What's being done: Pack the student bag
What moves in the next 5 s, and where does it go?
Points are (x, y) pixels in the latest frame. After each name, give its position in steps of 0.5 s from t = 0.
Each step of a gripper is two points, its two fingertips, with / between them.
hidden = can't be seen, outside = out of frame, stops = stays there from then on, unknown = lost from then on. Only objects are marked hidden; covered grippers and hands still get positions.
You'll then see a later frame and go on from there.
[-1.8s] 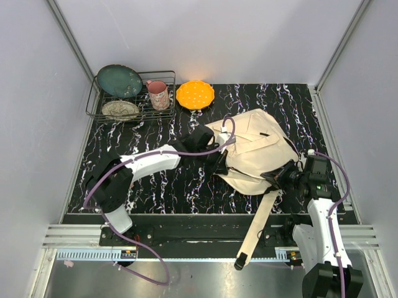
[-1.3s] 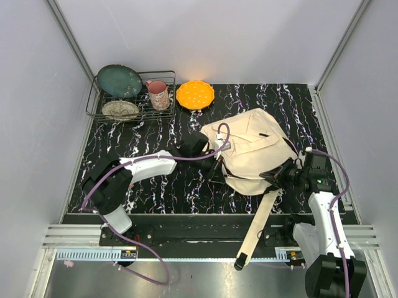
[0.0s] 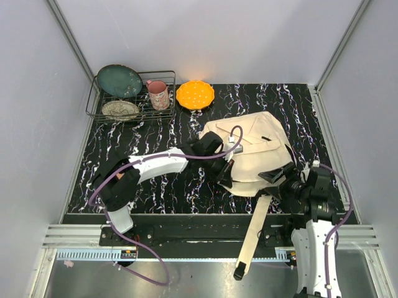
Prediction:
cream canvas backpack: (249, 153) (253, 152) (258, 151) stops
robot's left gripper: (232, 187)/(232, 187) (247, 190)/(247, 190) (245, 190)/(245, 190) (236, 176)/(236, 176) (231, 179)/(231, 179) (214, 169)/(214, 169) (218, 158)/(229, 168) (235, 165)/(241, 179) (244, 168)/(247, 178) (243, 177)/(243, 177) (240, 173)/(240, 173)
robot's right gripper: (260, 175)/(265, 188) (253, 176)/(257, 188) (263, 174)/(263, 174) (264, 175)/(264, 175) (264, 176)/(264, 176) (267, 176)/(267, 176) (262, 174)/(262, 174) (258, 174)/(258, 174) (257, 174)/(257, 174) (257, 174)/(257, 174) (261, 174)/(261, 174)

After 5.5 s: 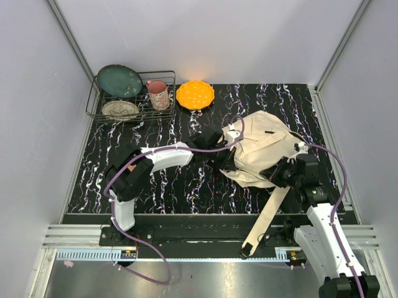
cream canvas backpack: (259, 149) (259, 149) (247, 148) (243, 149) (243, 150) (243, 151) (233, 154) (228, 155) stops
robot's left gripper: (234, 168)/(234, 168) (226, 163)/(228, 165) (193, 138)/(210, 146) (188, 138)/(205, 145) (195, 116)/(213, 124) (217, 119)/(232, 126) (231, 117)/(244, 122) (241, 133)/(251, 135) (246, 135)/(254, 135) (248, 136)/(249, 136) (244, 144)/(244, 144)
robot's right gripper: (262, 173)/(262, 173) (259, 172)/(259, 172) (245, 176)/(245, 176) (242, 168)/(254, 171) (270, 133)/(289, 144) (276, 138)/(286, 147) (263, 154)/(263, 154) (262, 151)/(262, 151) (260, 150)/(260, 150) (260, 150)/(260, 150) (260, 149)/(264, 152)

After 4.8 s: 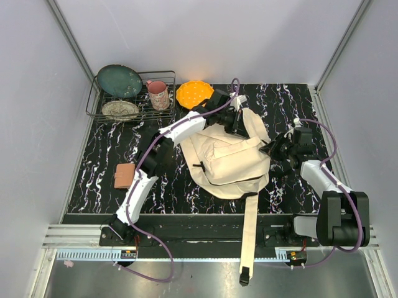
robot's left gripper: (248, 137)/(248, 137) (241, 146)/(241, 146) (241, 145)/(241, 145) (241, 145)/(241, 145) (240, 146)/(240, 146) (214, 151)/(214, 151) (196, 157)/(203, 158) (192, 143)/(206, 145) (194, 133)/(208, 136) (202, 125)/(217, 130) (222, 139)/(235, 152)
robot's right gripper: (261, 150)/(261, 150) (260, 140)/(269, 147) (252, 136)/(259, 141) (251, 140)/(254, 142) (253, 142)/(253, 142) (254, 141)/(254, 141) (253, 134)/(262, 141) (232, 131)/(239, 133) (234, 148)/(235, 148) (236, 156)/(237, 156) (235, 155)/(236, 155)

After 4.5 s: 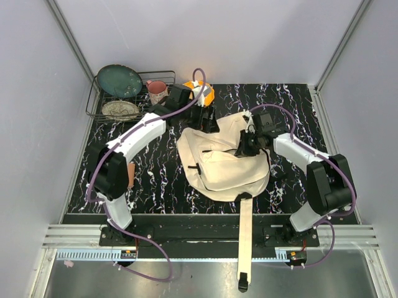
brown leather wallet: (125, 176) hidden hidden (125, 176) hidden hidden (125, 176) (125, 176) (125, 176) (131, 180) (135, 184)
robot's left gripper: (204, 125)/(219, 130) (222, 139)/(235, 153) (221, 140)/(230, 151) (224, 140)/(224, 140) (219, 125)/(219, 125) (212, 110)/(223, 115) (154, 121)/(175, 121) (111, 161)/(127, 148) (116, 171)/(130, 157) (122, 169)/(134, 155) (122, 180)/(135, 165)
robot's right gripper: (236, 156)/(237, 156) (235, 154)/(236, 155) (235, 154)/(236, 155) (235, 154)/(236, 154) (233, 149)/(233, 149) (235, 144)/(242, 148) (220, 142)/(230, 145) (170, 155)/(180, 155) (159, 161)/(170, 162) (156, 167)/(167, 170) (145, 184)/(157, 186)

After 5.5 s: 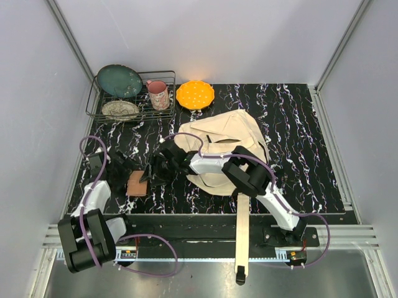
brown leather wallet: (137, 183) (138, 182) (145, 179) (150, 177) (180, 154) (231, 129) (255, 144) (262, 146) (259, 148) (256, 149) (237, 144)
robot's left gripper: (128, 179)/(140, 164) (135, 174)/(146, 161) (137, 175)/(147, 162) (141, 176)/(149, 164) (125, 146)/(137, 134) (162, 126)/(179, 125) (204, 117)/(219, 128) (215, 122)/(225, 139) (221, 127)/(229, 143) (225, 133)/(225, 133) (224, 129)/(224, 129)
robot's right gripper: (141, 182)/(152, 185) (143, 184)/(150, 186) (146, 173)/(154, 176) (153, 173)/(153, 173) (175, 152)/(175, 152) (236, 126)/(236, 126) (260, 142)/(260, 142) (266, 144)/(266, 144) (266, 145)/(266, 145) (259, 147)/(259, 147) (240, 142)/(240, 142)

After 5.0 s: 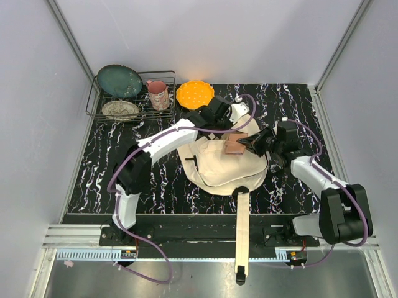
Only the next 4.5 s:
brown leather wallet: (236, 143) (233, 138) (227, 133) (227, 133) (227, 133) hidden hidden hidden hidden hidden
robot's left gripper: (224, 129)/(224, 129) (226, 129)/(226, 129) (224, 129)/(224, 129) (223, 129)/(224, 130) (201, 125)/(219, 135) (184, 150)/(202, 149) (185, 161)/(201, 155) (187, 159)/(202, 153) (183, 165)/(198, 157) (179, 172)/(193, 161)
robot's right gripper: (239, 142)/(239, 142) (236, 136)/(236, 136) (228, 124)/(228, 124) (228, 124)/(234, 135) (239, 134)/(246, 138) (219, 130)/(224, 129) (210, 145)/(216, 142) (208, 150)/(212, 147) (212, 147)/(212, 147) (212, 147)/(212, 147)

